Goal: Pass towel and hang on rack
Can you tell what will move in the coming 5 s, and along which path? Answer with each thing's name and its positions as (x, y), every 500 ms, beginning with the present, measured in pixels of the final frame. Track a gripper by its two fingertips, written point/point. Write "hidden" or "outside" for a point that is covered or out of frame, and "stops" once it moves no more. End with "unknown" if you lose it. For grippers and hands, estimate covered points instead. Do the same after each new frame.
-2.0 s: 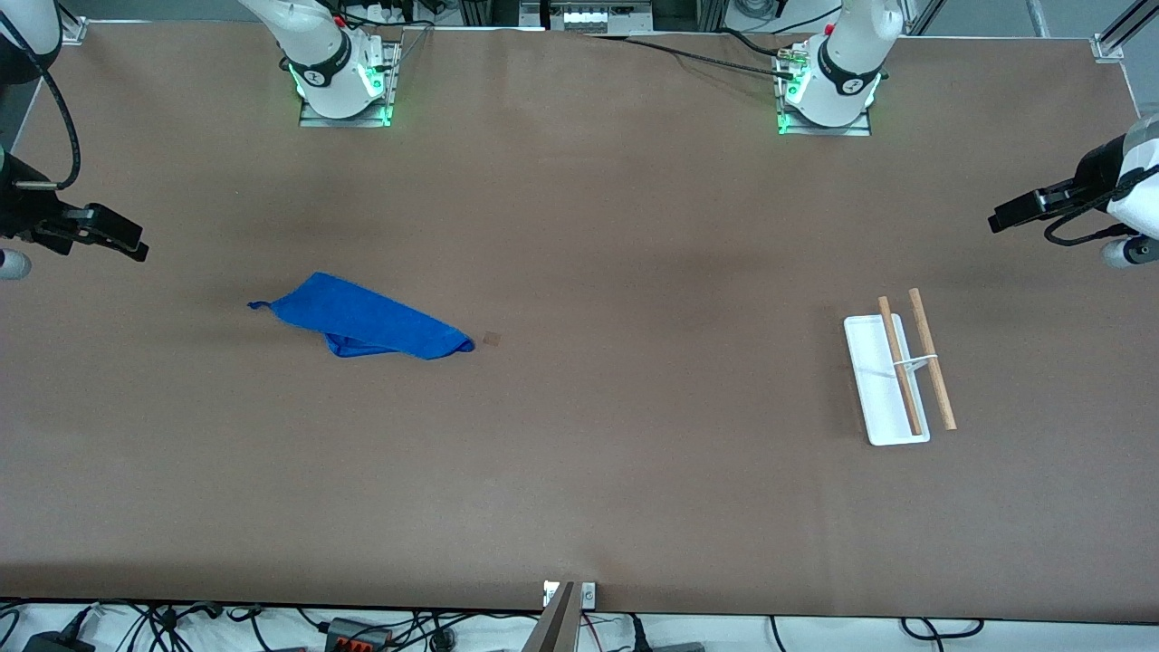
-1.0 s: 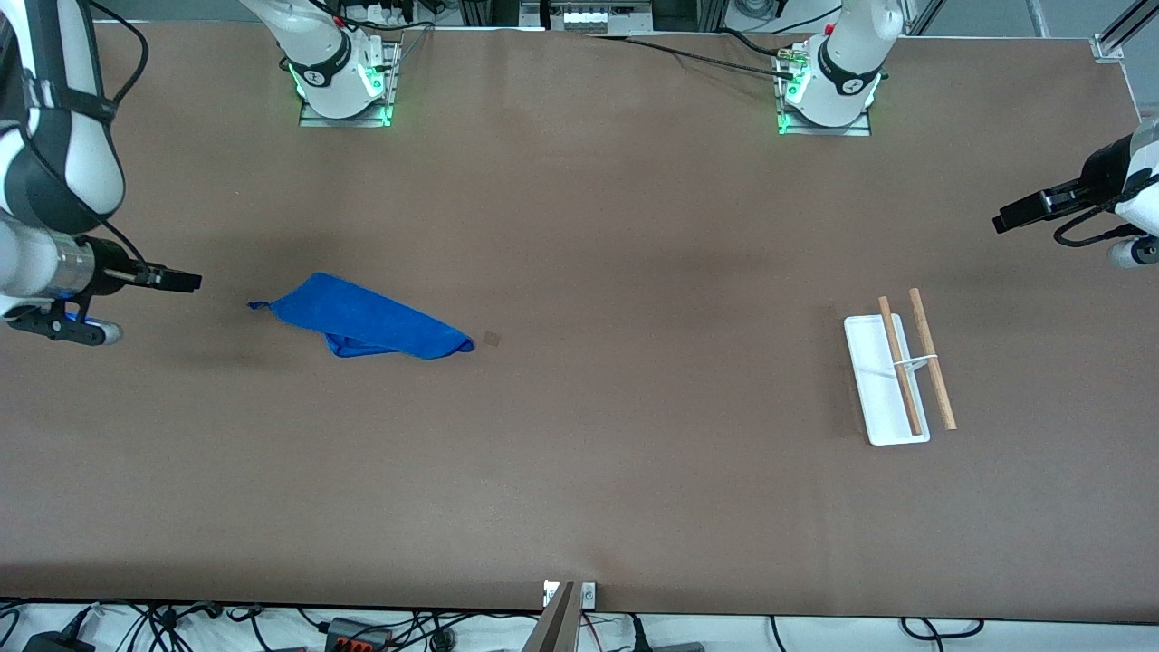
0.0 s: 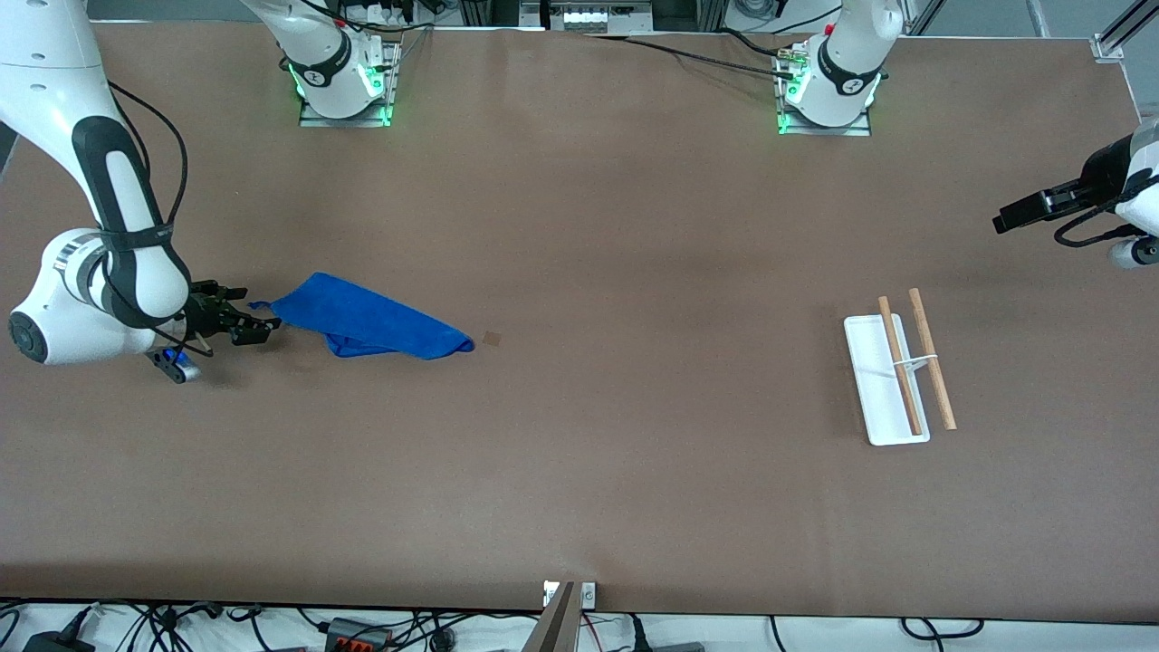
blue towel: (366, 321) (366, 321) (366, 321) (366, 320) (367, 319) (361, 322) (324, 334) (346, 334) (454, 317) (561, 300) (637, 276)
robot's left gripper: (997, 226)/(1059, 210) (996, 226)/(1059, 210) (995, 226)/(1057, 210) (996, 226)/(1057, 210) (997, 227)/(1058, 210) (997, 227)/(1058, 210) (997, 226)/(1058, 209) (995, 232)/(1050, 213) (995, 248)/(1037, 233) (924, 273)/(958, 264) (867, 292)/(893, 320)
robot's right gripper: (244, 293)/(276, 321) (258, 297)/(287, 323) (268, 300)/(290, 320) (274, 304)/(287, 314) (282, 307)/(285, 309) (276, 311)/(277, 312) (229, 314)/(230, 314) (281, 298)/(283, 297) (433, 275)/(435, 274) (569, 244)/(570, 242) (671, 195)/(672, 194)

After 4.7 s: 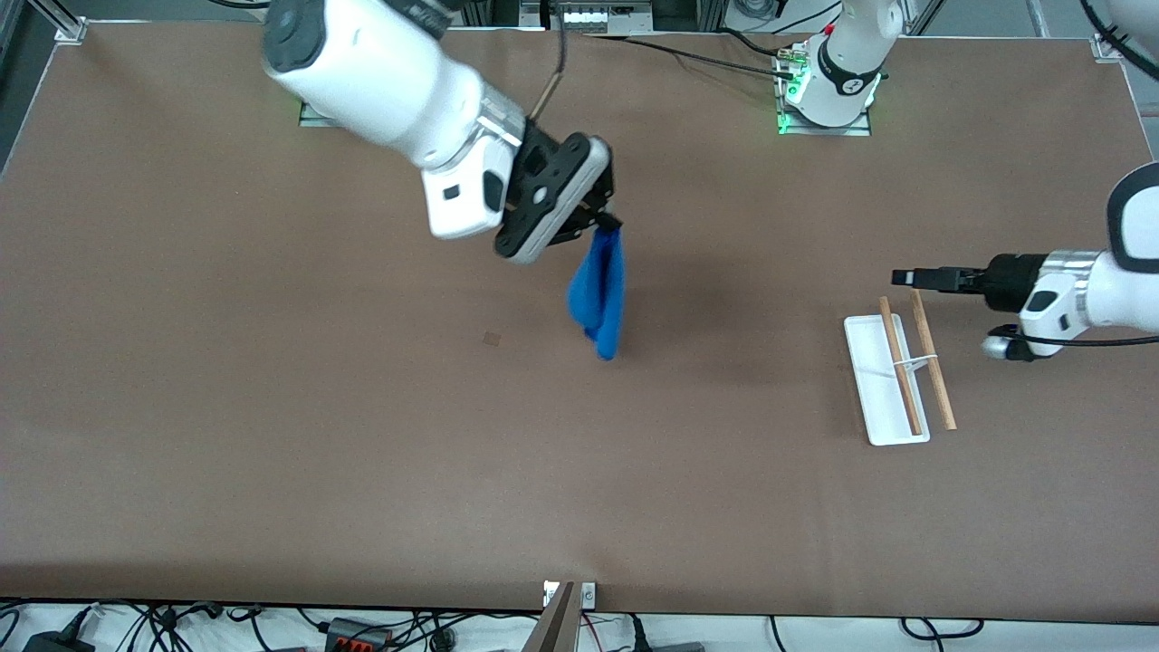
blue towel: (599, 293) (658, 266) (678, 252) (676, 255) (673, 259) (676, 254) (670, 254) (671, 258) (690, 267) (721, 303) (758, 341)
robot's left gripper: (893, 277)/(927, 279) (844, 296)/(863, 338) (795, 294)/(797, 348) (730, 290)/(727, 342) (696, 283)/(693, 334) (657, 286)/(655, 323) (651, 307)/(651, 309) (658, 315)/(658, 316) (709, 333)/(710, 334) (767, 323)/(768, 324) (833, 335)/(834, 336)
robot's right gripper: (611, 227)/(613, 225) (681, 195)/(682, 193) (700, 185)/(701, 183) (700, 191)/(701, 190) (700, 192)/(701, 190) (699, 193)/(701, 191) (699, 193)/(701, 191) (699, 193)/(701, 191) (699, 193)/(701, 192) (667, 224)/(706, 185) (505, 299)/(566, 262)

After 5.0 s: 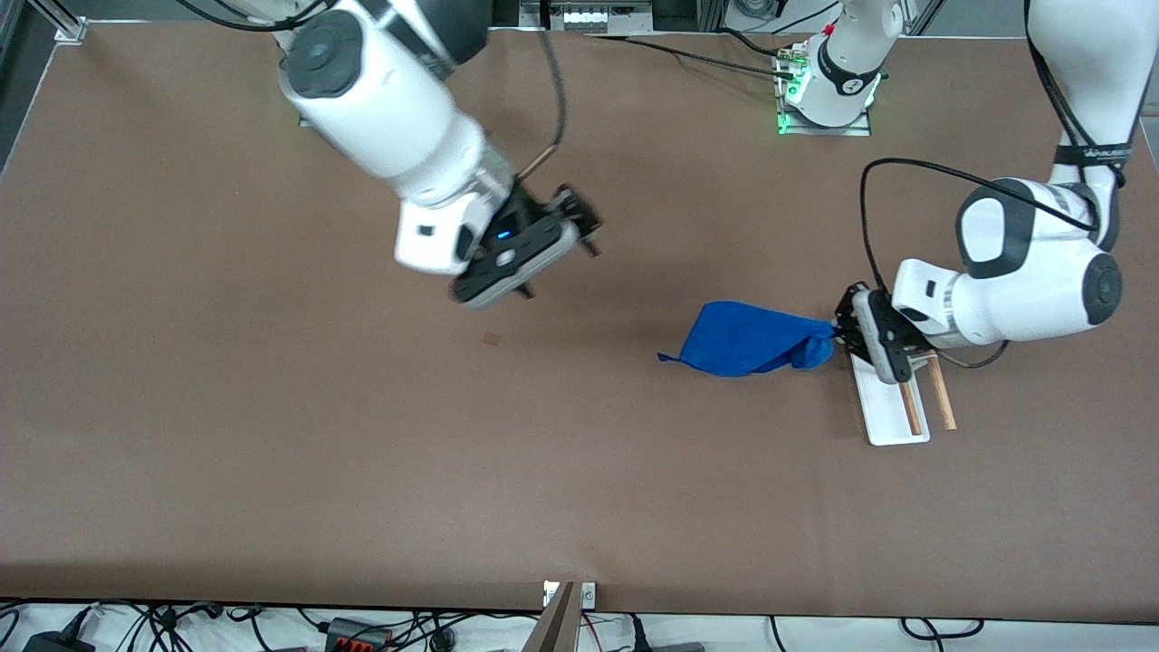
blue towel: (750, 339) (862, 365) (907, 377) (903, 377) (902, 377) (900, 377) (897, 377) stops
robot's left gripper: (825, 333)/(826, 334) (977, 344)/(978, 345) (1012, 351)/(1013, 352) (993, 361)/(993, 362) (987, 358)/(987, 359) (984, 358)/(985, 360) (982, 350)/(997, 374) (1046, 326)/(1071, 371) (1096, 284)/(1129, 323) (1066, 277)/(1107, 315) (1065, 269)/(1111, 305)
robot's right gripper: (524, 293)/(584, 255) (333, 346)/(396, 332) (233, 355)/(296, 354) (86, 336)/(159, 345) (40, 294)/(116, 301) (49, 272)/(123, 279) (67, 261)/(139, 265) (64, 263)/(137, 267) (62, 263)/(136, 266) (61, 258)/(135, 261) (58, 249)/(133, 252)

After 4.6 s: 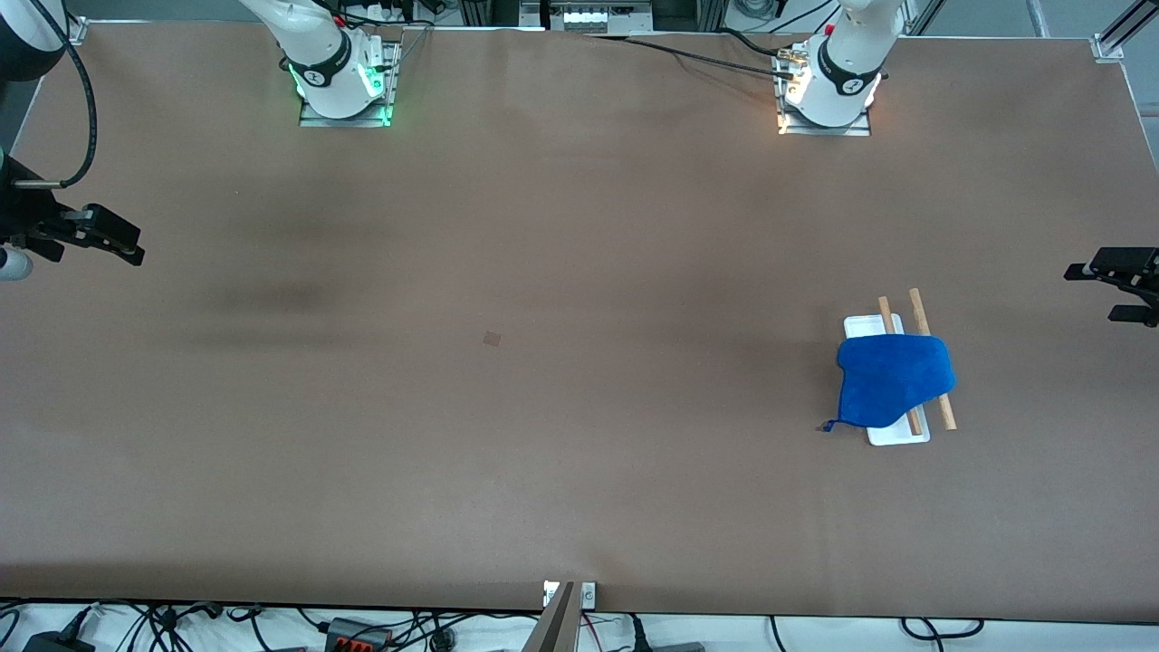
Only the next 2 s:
robot's left gripper: (1067, 273)/(1108, 311) (1065, 268)/(1114, 303) (1047, 264)/(1114, 294) (1026, 253)/(1100, 263) (1010, 233)/(1085, 232)

